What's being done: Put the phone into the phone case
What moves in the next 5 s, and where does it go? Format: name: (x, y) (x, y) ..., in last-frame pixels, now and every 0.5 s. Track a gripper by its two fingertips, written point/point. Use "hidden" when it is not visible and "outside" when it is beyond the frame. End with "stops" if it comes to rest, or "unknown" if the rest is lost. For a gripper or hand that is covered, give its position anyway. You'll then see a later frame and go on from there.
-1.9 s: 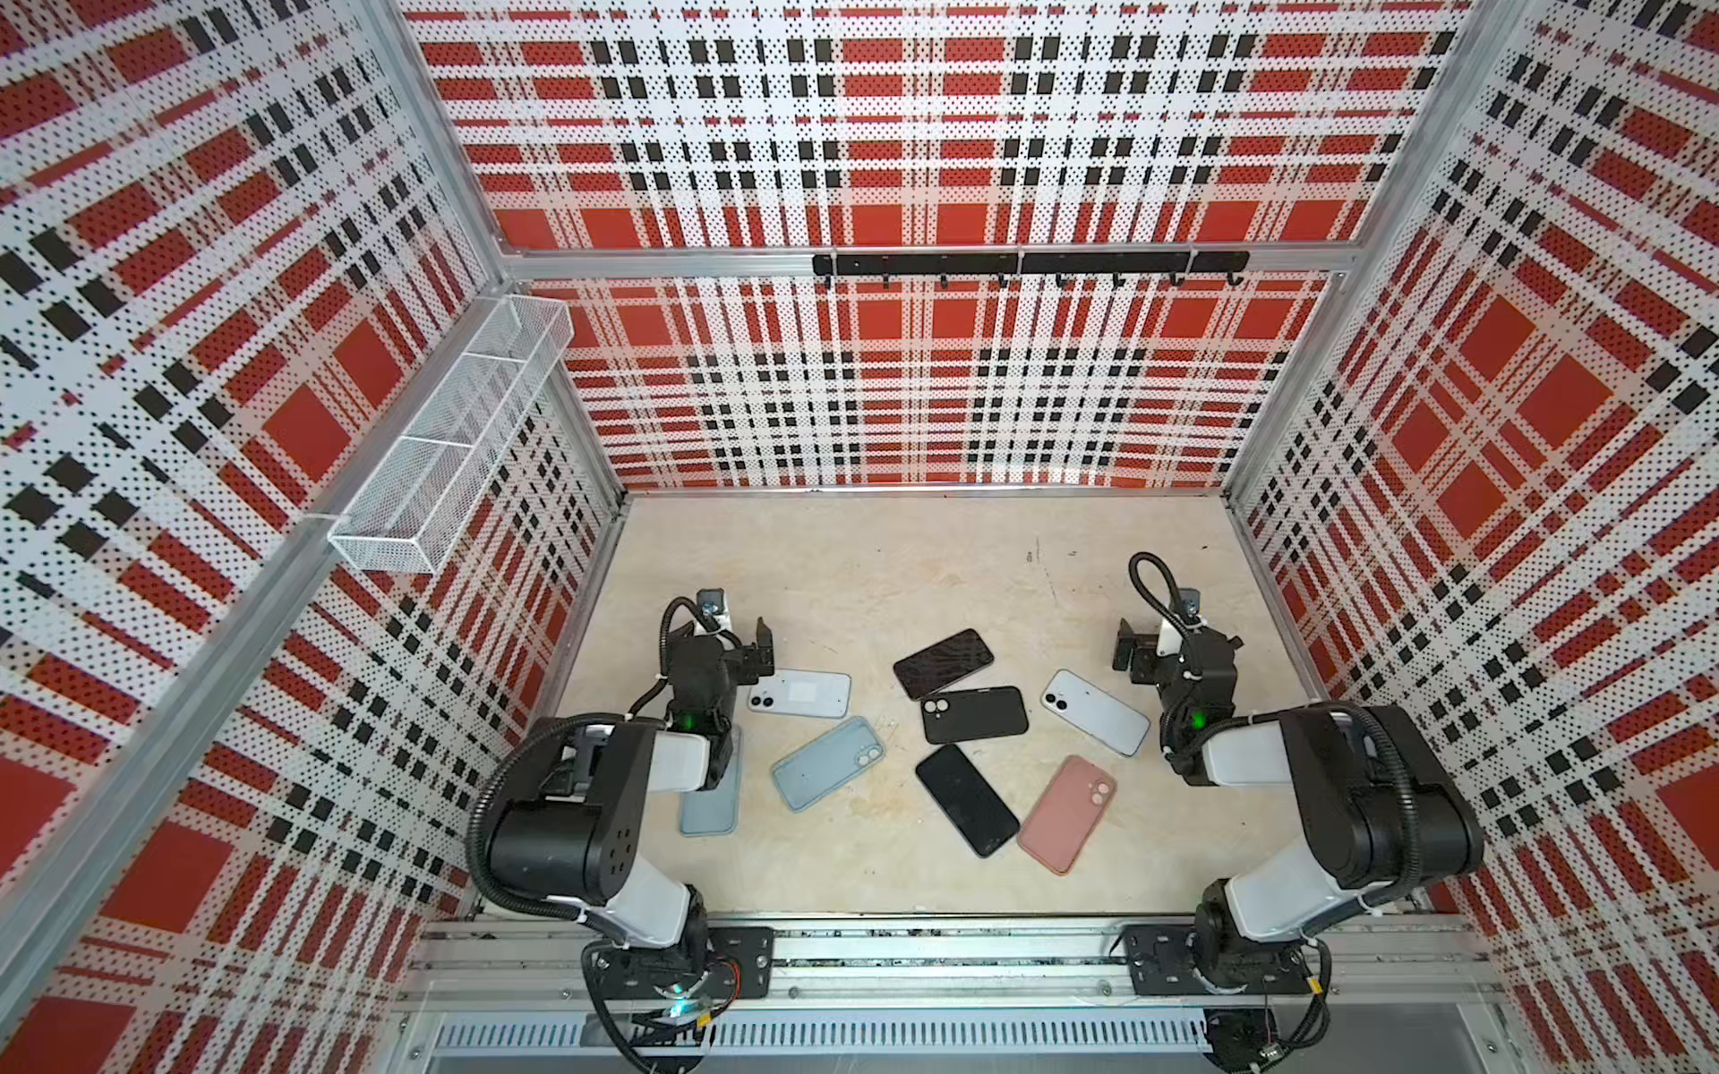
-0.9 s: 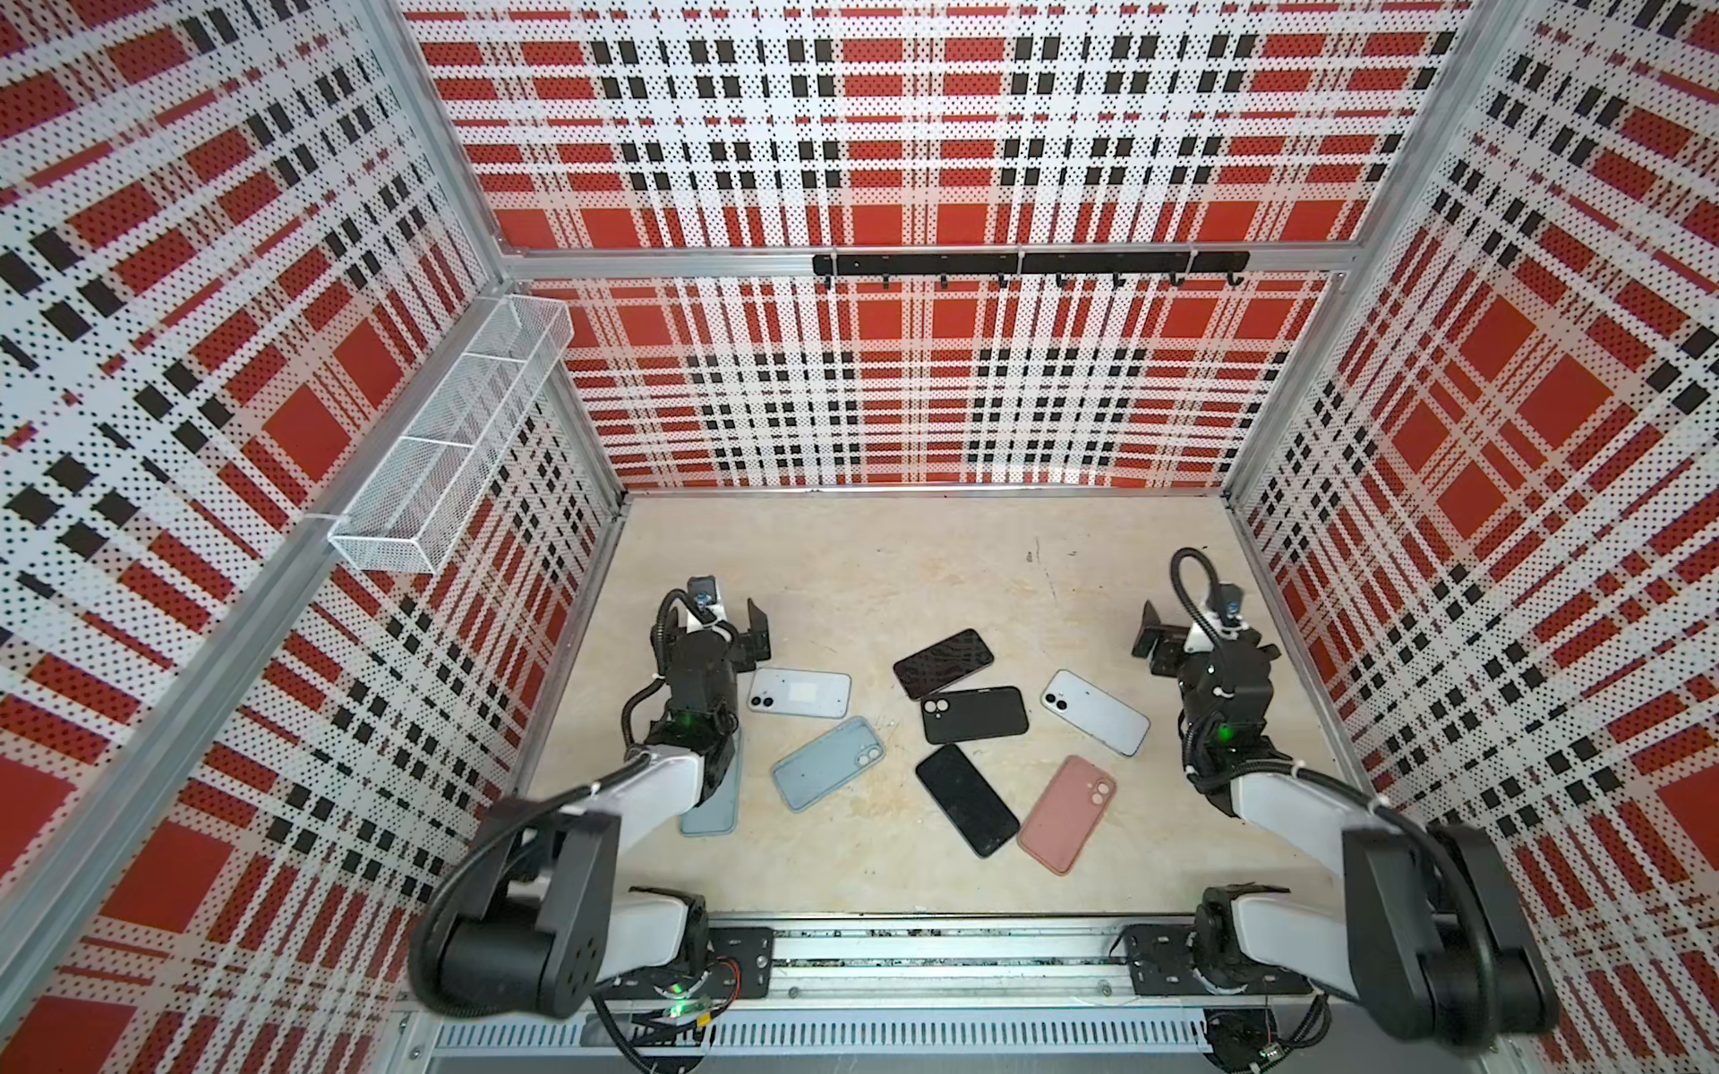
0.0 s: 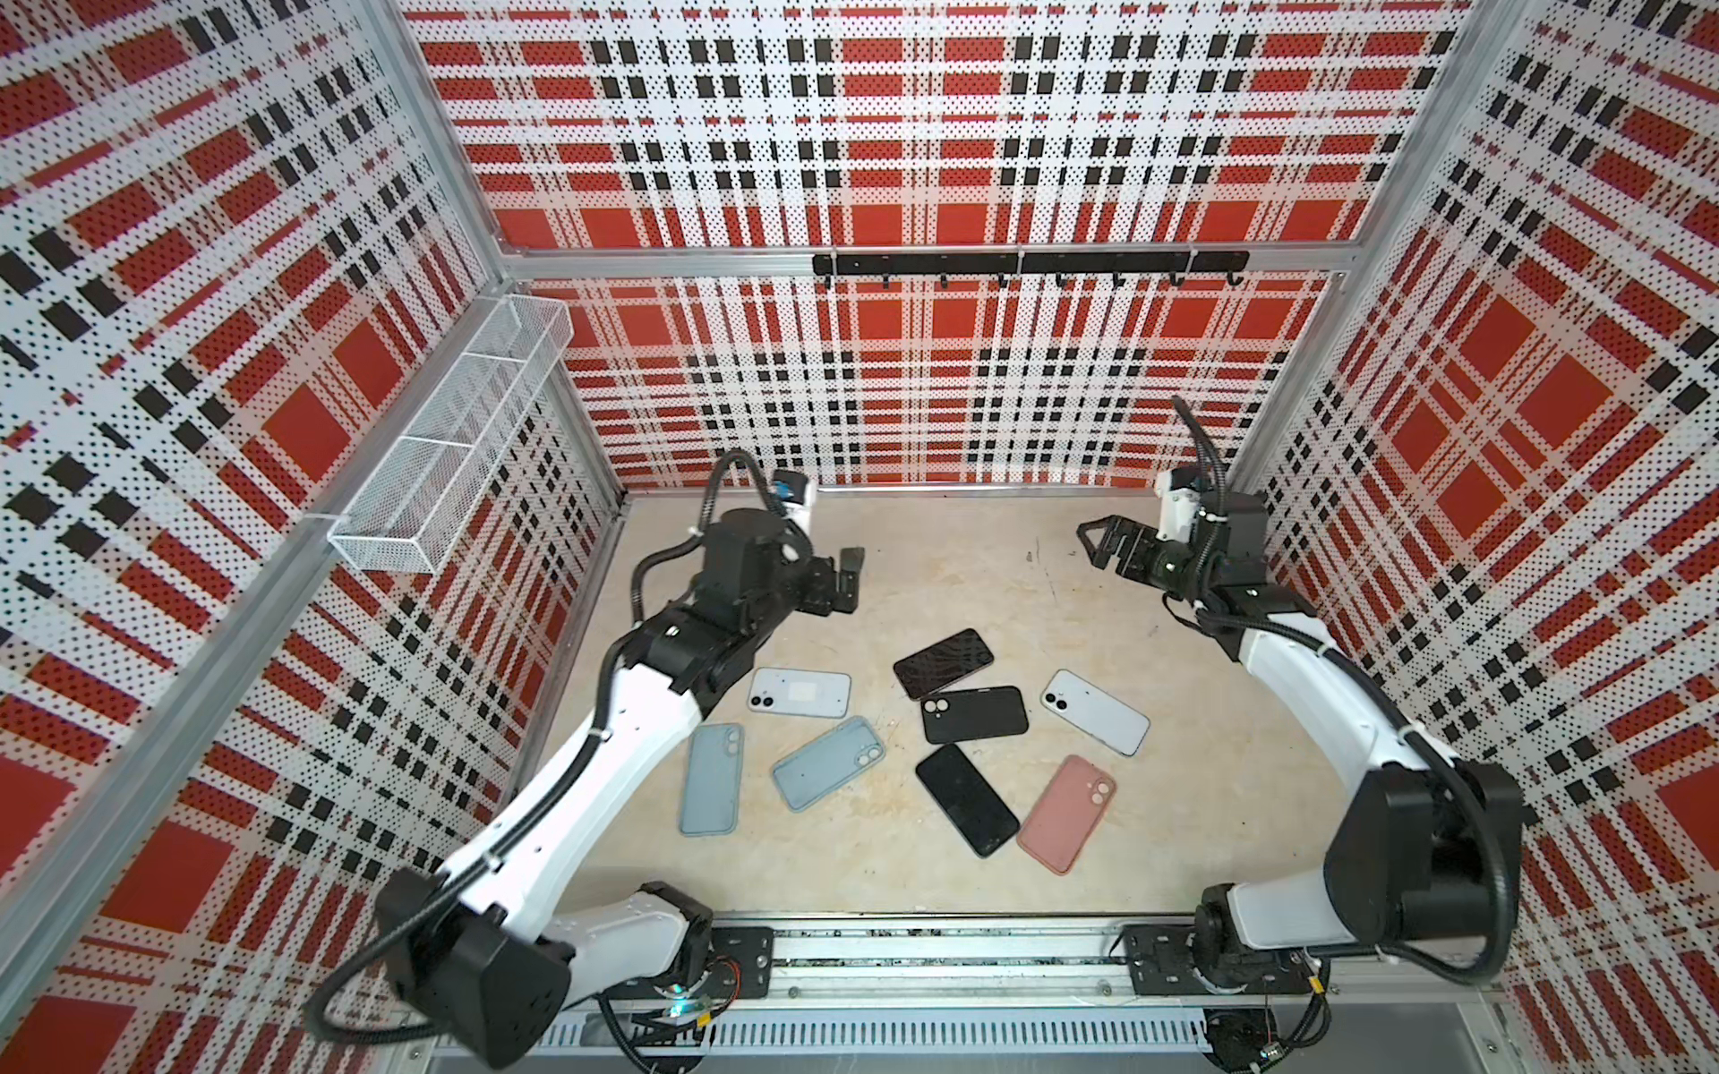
black phone: (943, 661) (943, 661) (944, 661) (945, 661) (951, 658) (954, 656) (954, 650) (954, 647) (999, 604) (1061, 606) (1099, 612)
robot's left gripper: (786, 540)/(856, 553) (858, 636)/(917, 635) (879, 695)/(930, 673) (901, 688)/(941, 665) (908, 682)/(945, 658) (908, 681)/(945, 657) (911, 679)/(948, 656) (910, 678)/(947, 655) (897, 665)/(941, 653) (940, 639)/(977, 658) (959, 668)/(978, 690)
robot's right gripper: (1079, 530)/(1128, 546) (995, 613)/(1039, 622) (970, 632)/(1011, 642) (958, 634)/(993, 645) (960, 636)/(986, 648) (965, 632)/(986, 641) (960, 636)/(970, 643) (967, 640)/(969, 641) (1018, 599)/(1020, 601) (1093, 590)/(1096, 592) (1111, 616)/(1114, 618)

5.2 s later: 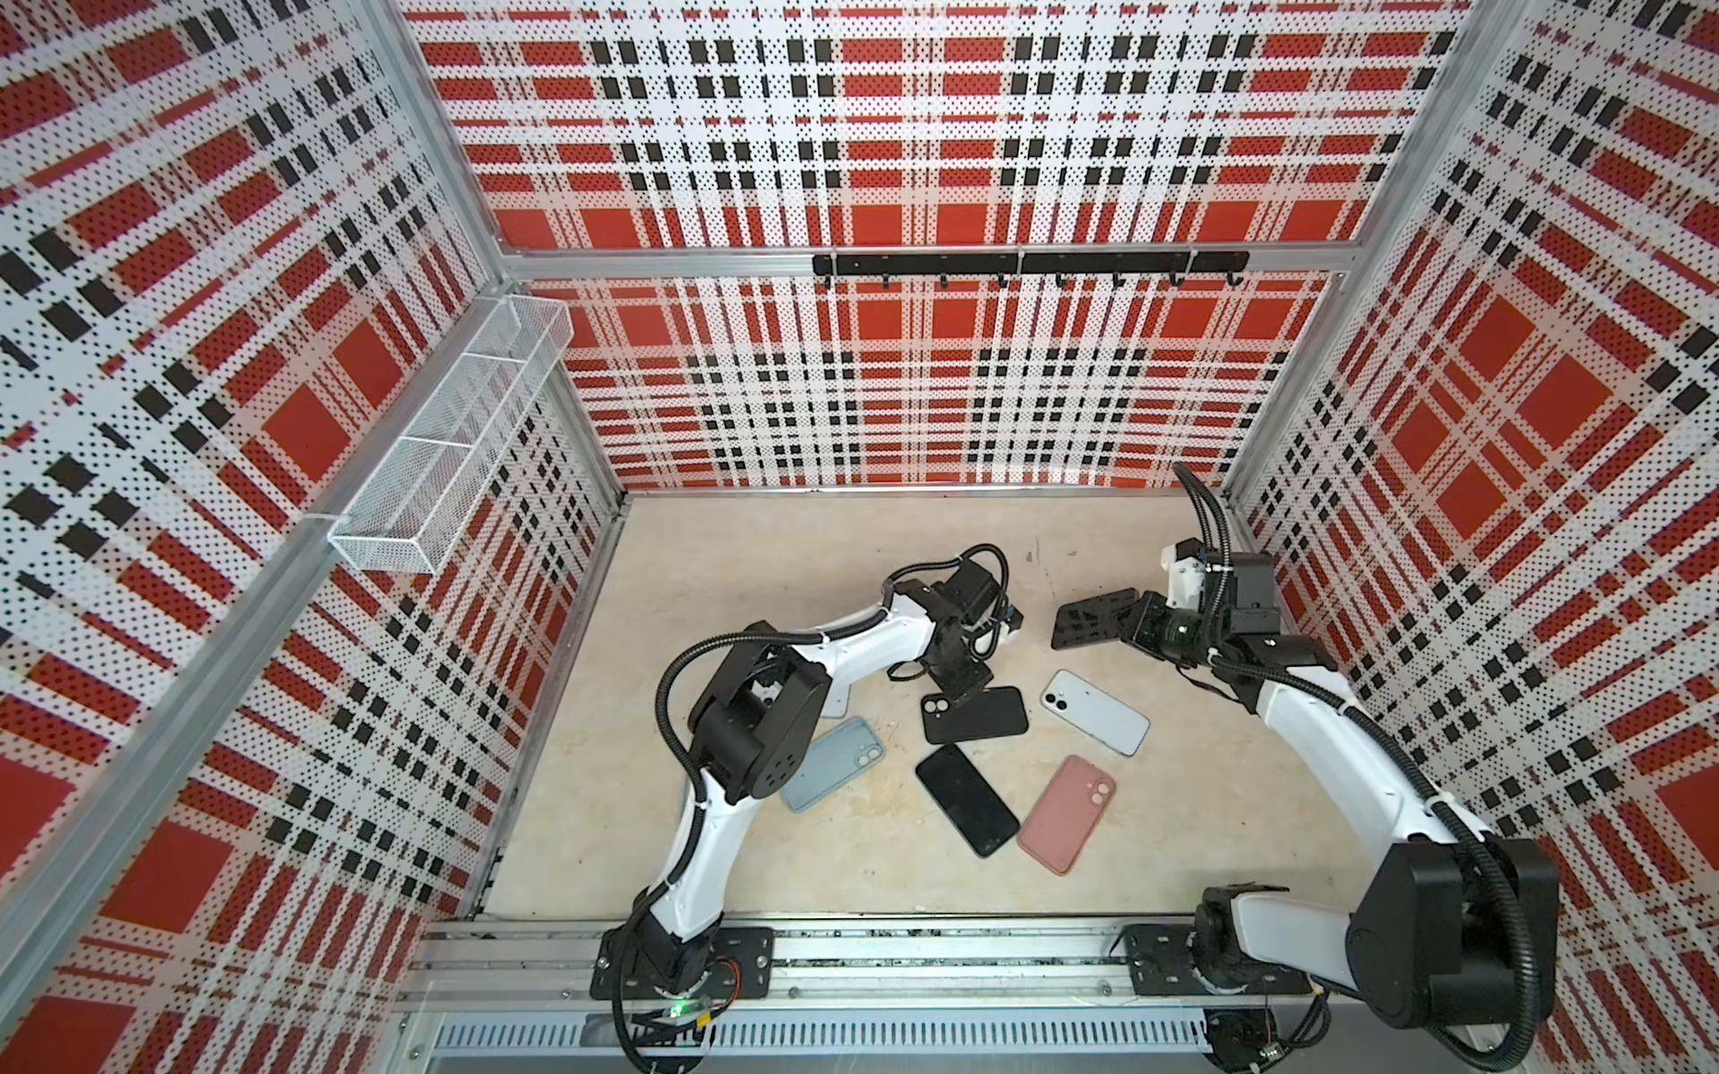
black phone: (1099, 618) (1099, 618) (1099, 620) (1100, 625) (1096, 625) (1088, 624) (1082, 621) (1082, 618) (1080, 618) (1042, 597) (959, 574)
black phone case: (972, 714) (977, 696) (926, 637) (930, 635) (940, 639) (940, 639) (946, 634) (962, 623) (905, 620) stops
robot's left gripper: (961, 676)/(978, 697) (966, 679)/(966, 679) (907, 621)/(907, 621) (911, 644)/(927, 635) (918, 534)/(940, 543) (931, 600)/(949, 618) (925, 599)/(936, 611) (925, 599)/(925, 599) (862, 616)/(862, 616) (858, 599)/(876, 595) (829, 586)/(859, 569)
robot's right gripper: (1111, 616)/(1114, 618) (1112, 616)/(1115, 618) (1111, 619)/(1115, 621) (1113, 623)/(1116, 625) (1105, 616)/(1109, 618) (1101, 620)/(1104, 622) (1100, 620)/(1103, 622) (1099, 615)/(1102, 617) (1095, 614)/(1098, 616) (1066, 603)/(1069, 604) (968, 563)/(971, 564)

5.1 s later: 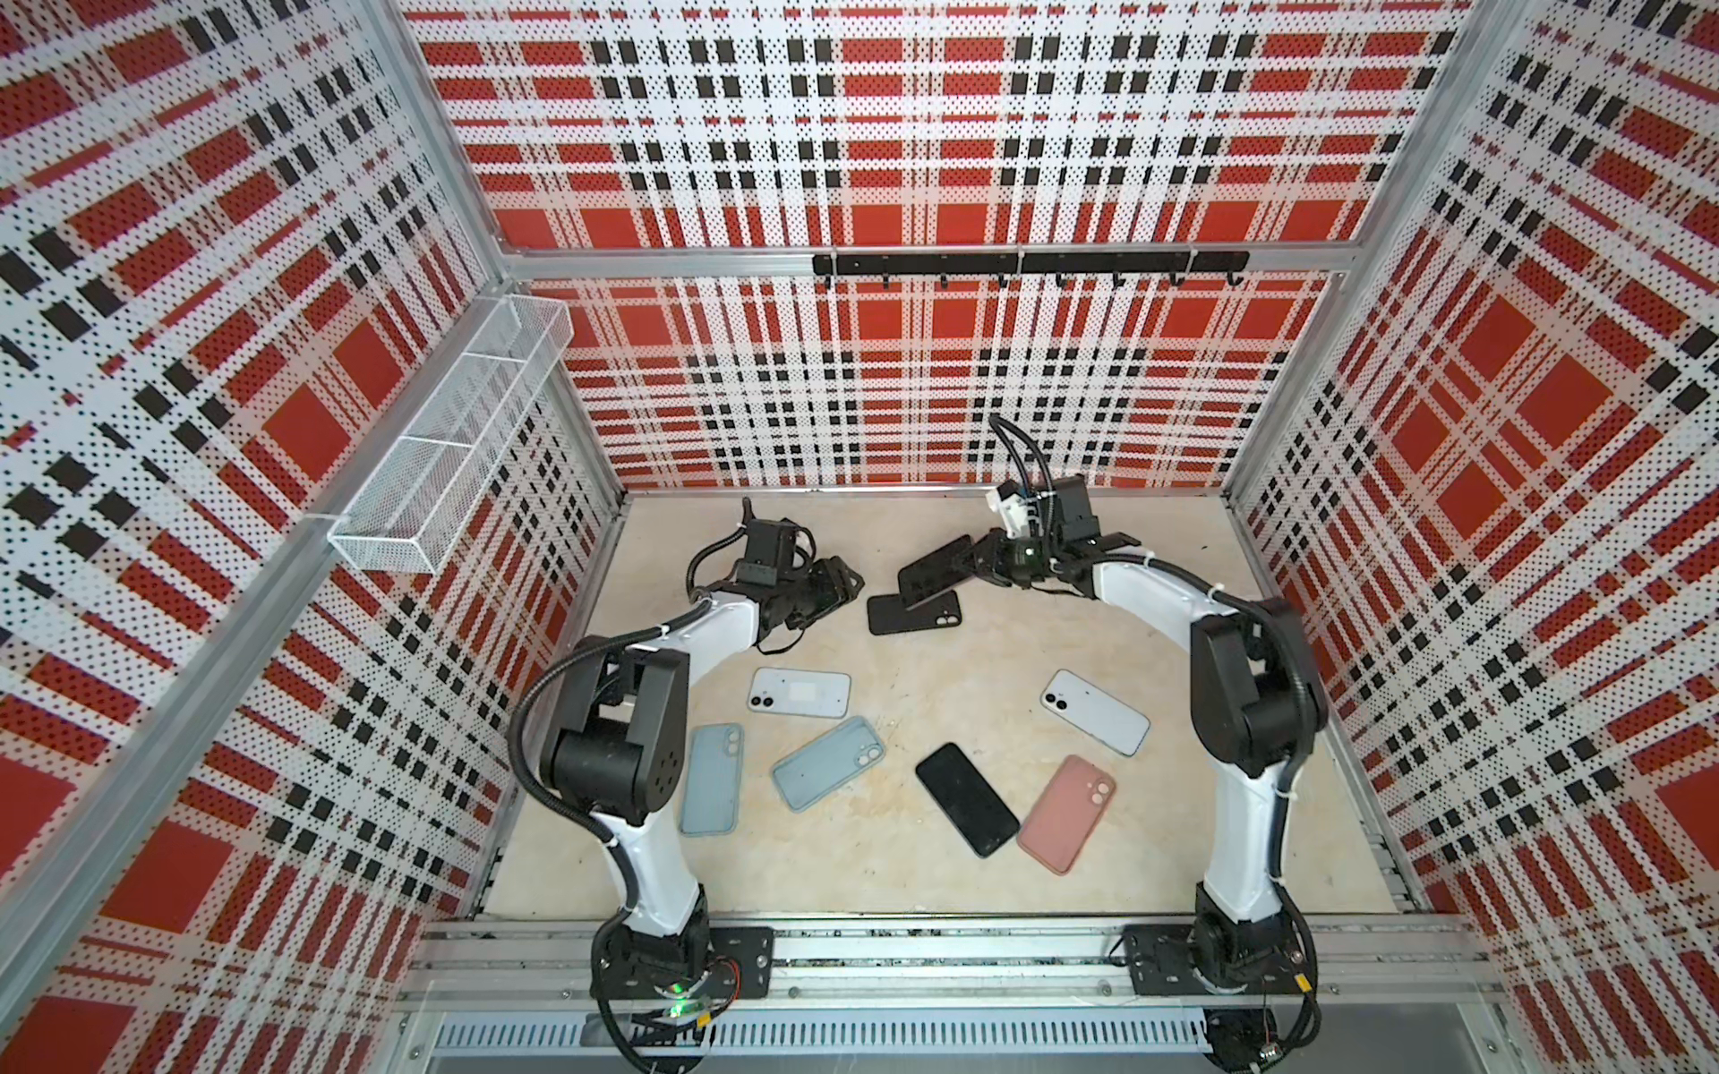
black phone: (940, 569) (921, 583) (915, 596) (916, 603) (916, 606) (918, 613) (928, 616) (937, 618) stops
robot's left gripper: (834, 599)/(862, 581) (843, 616)/(869, 597) (861, 611)/(887, 592) (874, 608)/(899, 587) (874, 607)/(898, 586) (875, 607)/(900, 587) (877, 608)/(902, 587) (881, 609)/(905, 588) (890, 612)/(909, 596) stops
robot's right gripper: (954, 561)/(957, 563) (928, 578)/(930, 579) (931, 599)/(933, 601) (933, 604)/(935, 606) (934, 608)/(936, 609) (937, 615)/(945, 619) (936, 615)/(961, 623) (946, 615)/(986, 618) (959, 608)/(997, 608) stops

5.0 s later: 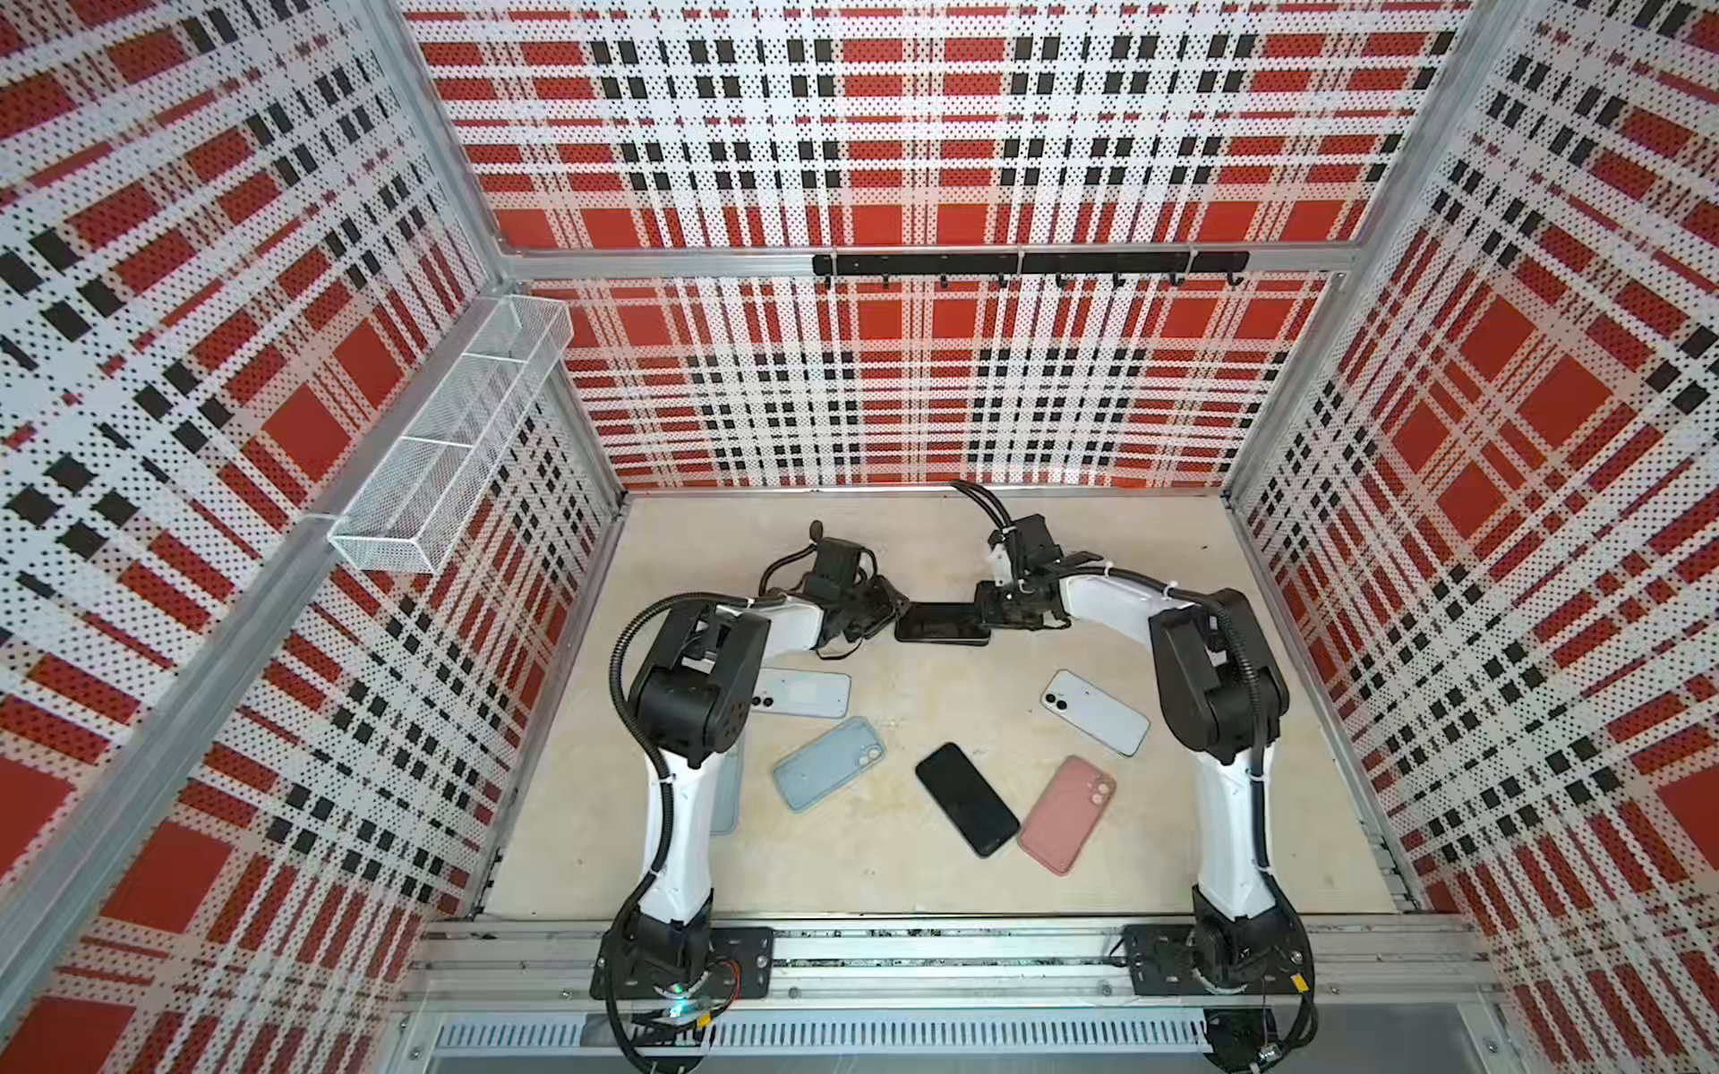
robot's right gripper: (969, 616)/(987, 617) (966, 614)/(985, 614) (957, 616)/(988, 618) (960, 611)/(983, 619) (961, 622)/(984, 633) (967, 629)/(996, 642) (954, 629)/(979, 644) (956, 612)/(973, 623) (963, 609)/(974, 616) (969, 615)/(972, 617) (988, 587)/(990, 589)

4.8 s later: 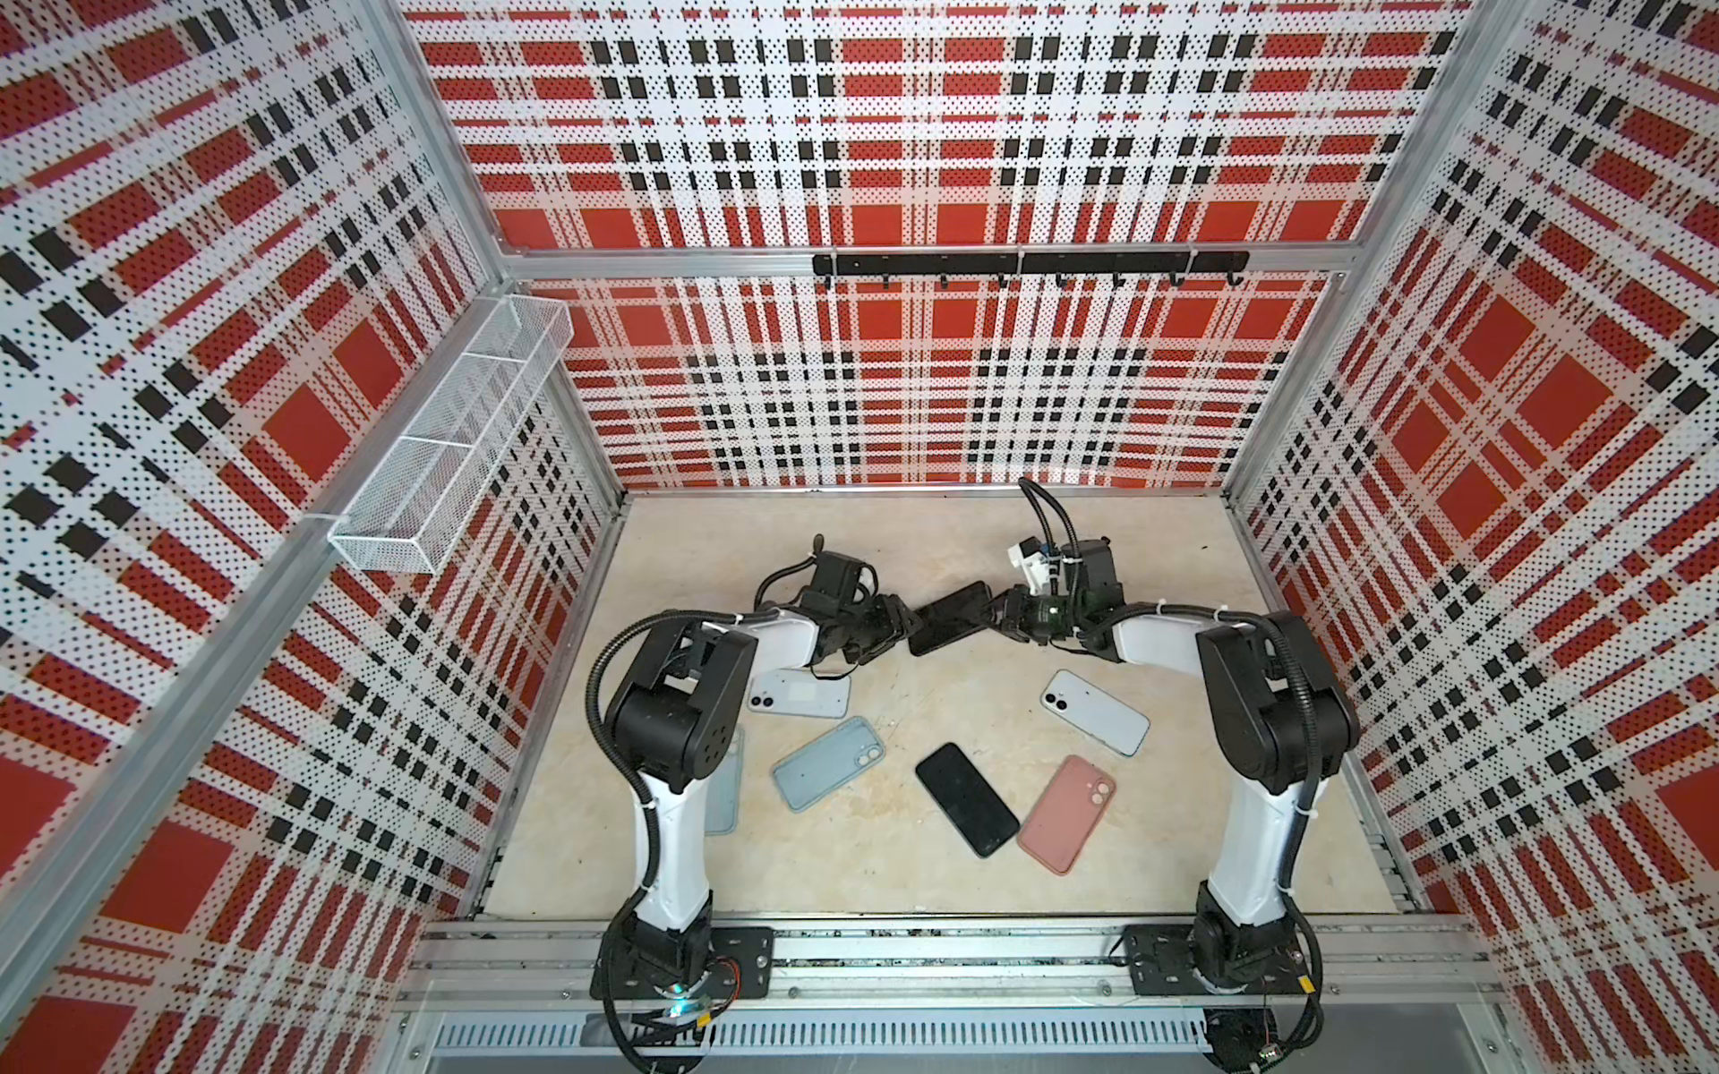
black phone: (951, 615) (960, 562) (964, 537) (964, 537) (966, 538) (979, 548) (986, 553) (983, 546) (993, 528) (996, 541) (998, 556)
black phone case: (951, 620) (960, 565) (964, 540) (964, 540) (966, 541) (979, 551) (986, 556) (983, 548) (993, 530) (996, 542) (998, 557)
robot's left gripper: (894, 639)/(920, 622) (873, 570)/(902, 546) (935, 549)/(942, 541) (949, 547)/(952, 543) (959, 545)/(960, 544) (969, 551)/(969, 550) (971, 556)/(971, 555) (969, 549)/(970, 548) (977, 532)/(978, 531) (992, 528)/(993, 527) (977, 531)/(987, 524)
robot's right gripper: (972, 612)/(975, 614) (999, 560)/(1000, 561) (1000, 539)/(999, 541) (995, 545)/(995, 546) (1000, 533)/(1000, 536) (1005, 509)/(1004, 511) (1004, 515)/(1004, 516) (1025, 515)/(1028, 515) (1036, 532)/(1037, 536) (1035, 518)/(1034, 520) (1030, 514)/(1030, 515)

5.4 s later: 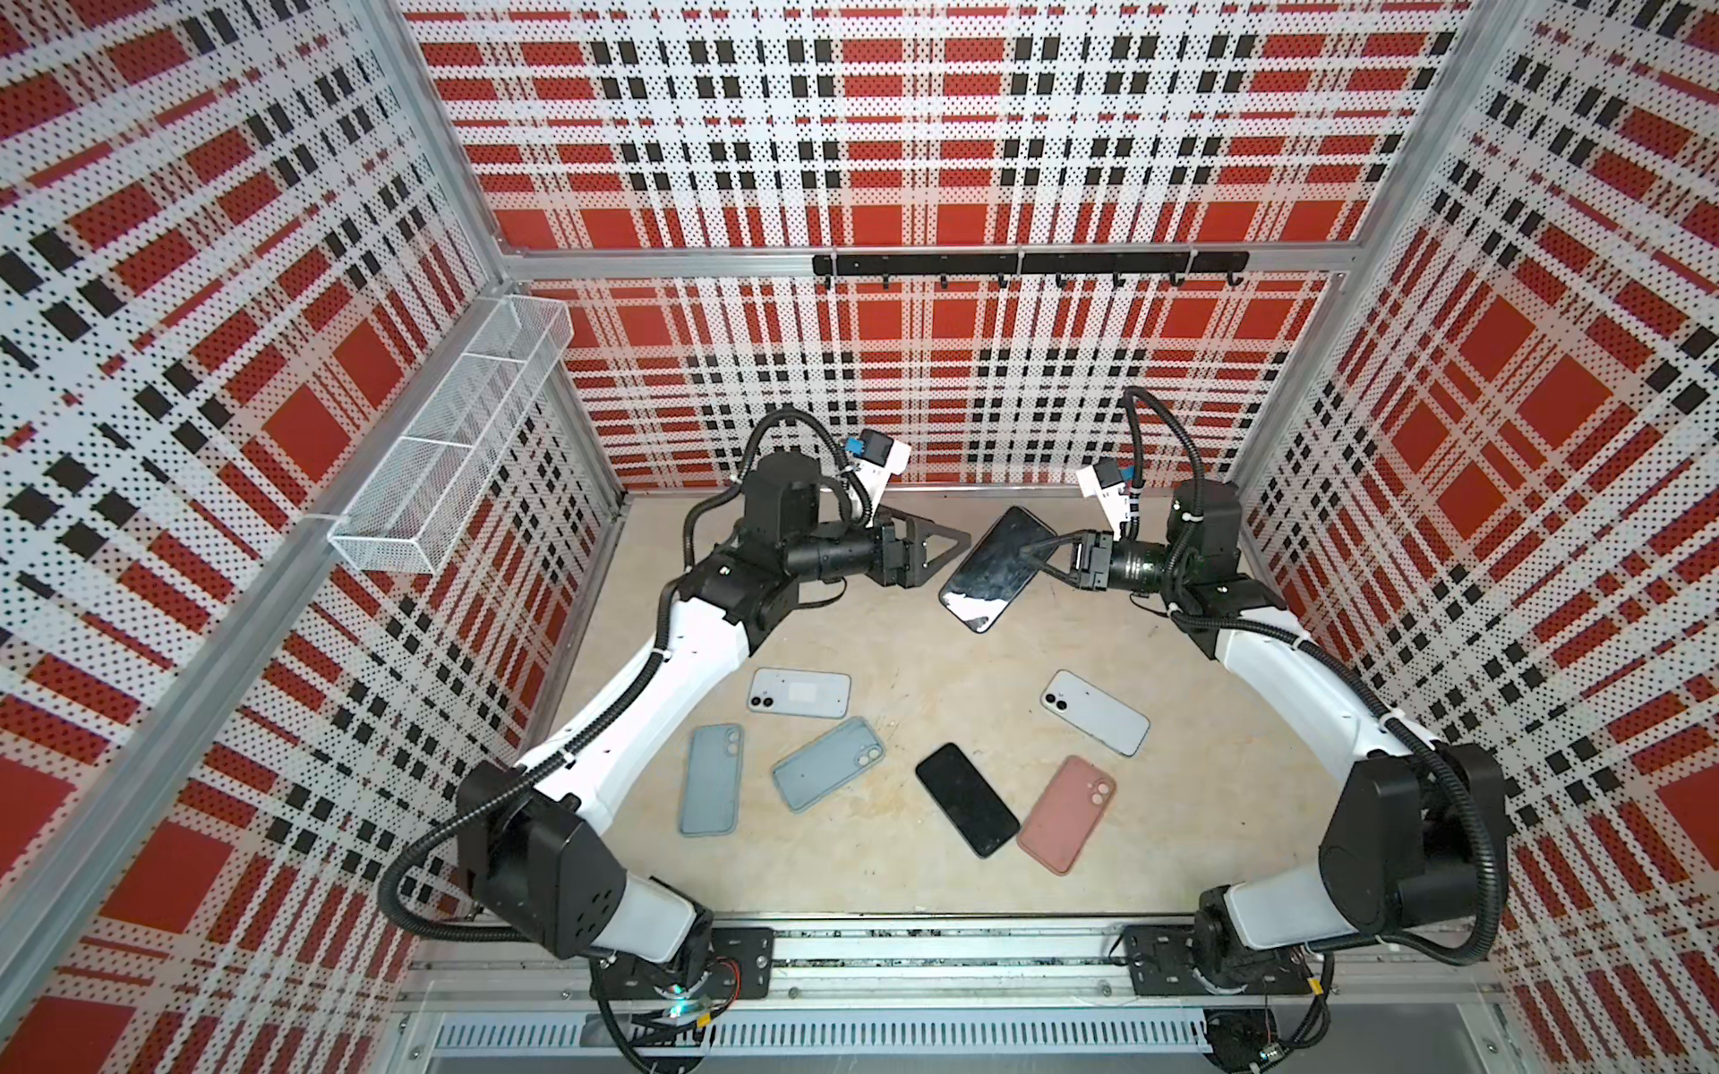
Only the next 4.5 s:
black phone: (999, 569) (991, 607) (986, 601) (983, 599) (981, 597) (979, 603) (978, 612) (976, 619) stops
black phone case: (999, 569) (991, 609) (986, 601) (983, 599) (981, 597) (979, 604) (978, 614) (976, 622) stops
robot's left gripper: (936, 528)/(968, 542) (945, 631)/(964, 638) (972, 644)/(980, 647) (979, 639)/(981, 640) (976, 635)/(979, 635) (981, 636)/(984, 634) (995, 640)/(998, 637) (987, 650)/(991, 648) (963, 653)/(986, 642) (905, 605)/(958, 600)
robot's right gripper: (1021, 553)/(1022, 553) (1014, 589)/(1014, 589) (1007, 579)/(1006, 580) (1012, 572)/(1010, 573) (1026, 556)/(1041, 559) (1077, 597)/(1113, 607) (1082, 627)/(1119, 640) (1080, 623)/(1120, 636) (1085, 622)/(1135, 639) (1105, 625)/(1157, 642)

